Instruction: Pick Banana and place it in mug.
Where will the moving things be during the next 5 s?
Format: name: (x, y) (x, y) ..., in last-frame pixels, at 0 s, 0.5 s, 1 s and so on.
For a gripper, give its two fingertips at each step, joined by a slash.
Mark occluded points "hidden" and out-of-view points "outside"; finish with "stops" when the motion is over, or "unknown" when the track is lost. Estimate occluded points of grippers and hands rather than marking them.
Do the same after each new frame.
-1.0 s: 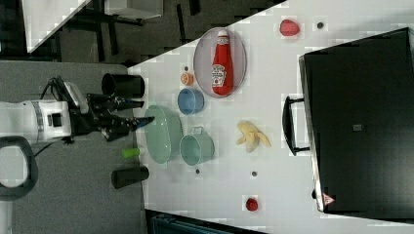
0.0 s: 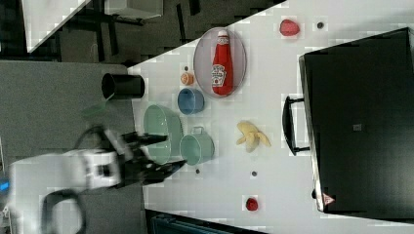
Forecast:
yellow peeled banana: (251, 136) (251, 136) (251, 136) (250, 136) (248, 138) (247, 139) (197, 138) (156, 141) (152, 153) (165, 155) (184, 151)
black robot gripper: (168, 137)/(187, 162) (200, 135)/(217, 157) (232, 134)/(247, 152) (250, 134)/(262, 149) (249, 136)/(258, 148) (247, 139)/(254, 147) (197, 139)/(204, 146) (156, 142)/(163, 149) (152, 155)/(159, 161) (161, 153)/(168, 164) (175, 145)/(184, 161)

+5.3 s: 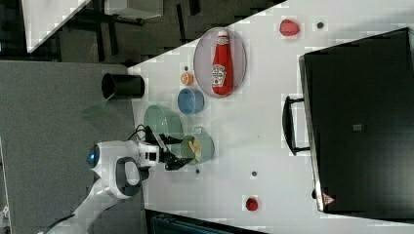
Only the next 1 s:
black robot gripper: (183, 140)/(193, 159) (149, 131)/(161, 154) (117, 122)/(132, 149)

